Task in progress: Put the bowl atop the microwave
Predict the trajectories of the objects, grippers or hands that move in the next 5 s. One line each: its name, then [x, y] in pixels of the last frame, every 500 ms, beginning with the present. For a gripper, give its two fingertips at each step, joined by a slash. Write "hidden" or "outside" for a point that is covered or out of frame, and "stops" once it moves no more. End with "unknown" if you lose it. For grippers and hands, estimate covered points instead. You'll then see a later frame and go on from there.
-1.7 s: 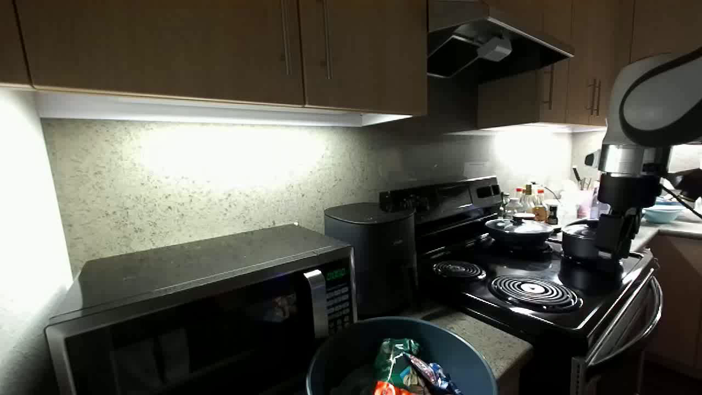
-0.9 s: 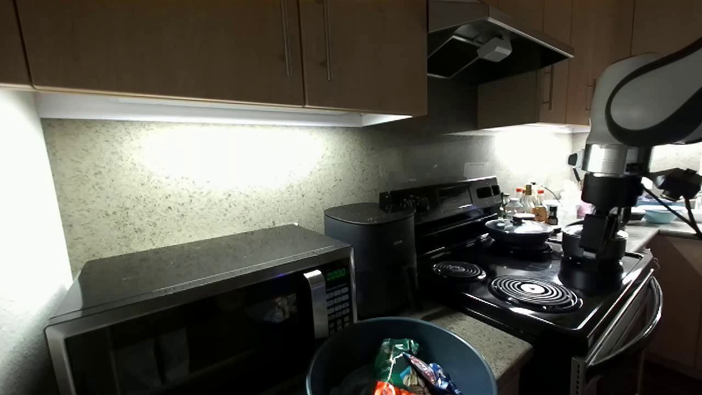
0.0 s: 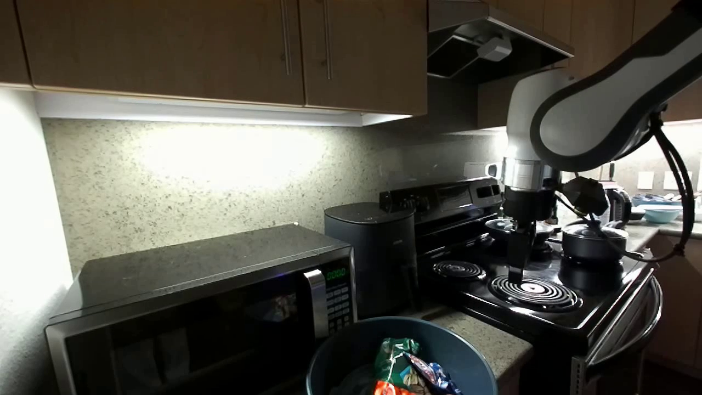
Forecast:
large blue bowl with snack packets: [400, 386] [400, 386] [400, 386] [400, 386] [400, 386] [400, 386] [400, 385] [401, 377] [401, 369] [402, 360] [405, 347]
black two-finger gripper: [514, 282]/[524, 270] [480, 303]/[491, 287] [446, 324]/[457, 305] [441, 321]/[452, 305] [440, 321]/[452, 305] [432, 336]/[441, 321] [424, 346]/[431, 334] [424, 333]/[429, 325] [424, 321]/[428, 315] [423, 306]/[426, 303] [422, 286]/[425, 283]

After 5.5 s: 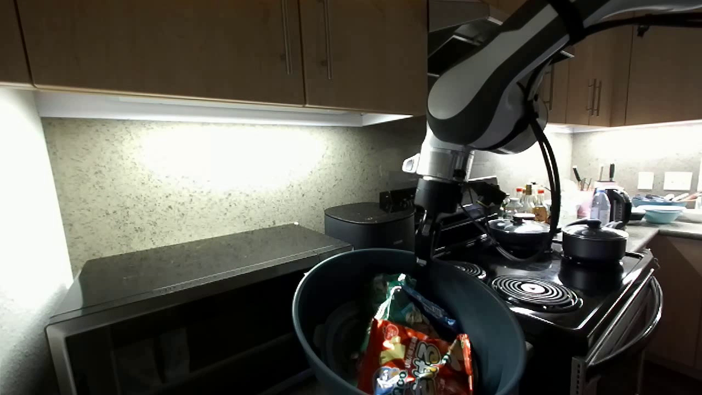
large blue bowl with snack packets: [407, 335] [356, 275] [337, 259] [327, 244] [317, 216] [302, 206] [289, 198] [279, 201] [268, 208] [273, 212] [274, 218]
black two-finger gripper: [421, 267]/[424, 263] [383, 217]/[387, 215] [370, 206]/[374, 204] [363, 196]/[368, 195] [356, 176]/[361, 176] [346, 171]/[350, 171] [339, 172]/[344, 173] [334, 182]/[338, 183] [329, 194]/[332, 195] [335, 200]/[339, 200] [339, 203]/[346, 205]

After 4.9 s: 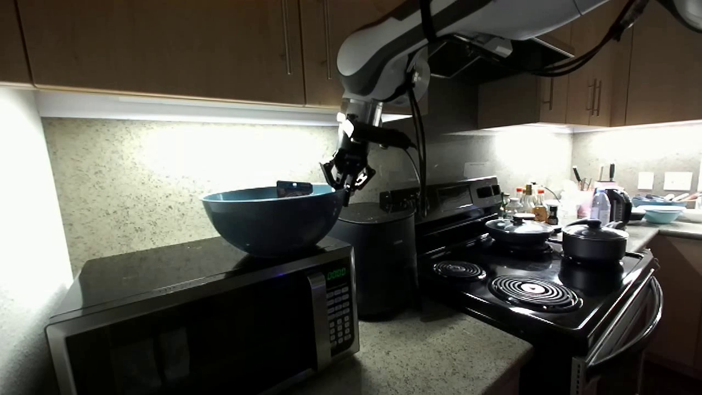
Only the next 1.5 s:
black two-finger gripper: [341, 204]/[346, 205] [329, 199]/[352, 202] [321, 181]/[353, 178] [340, 158]/[371, 149]

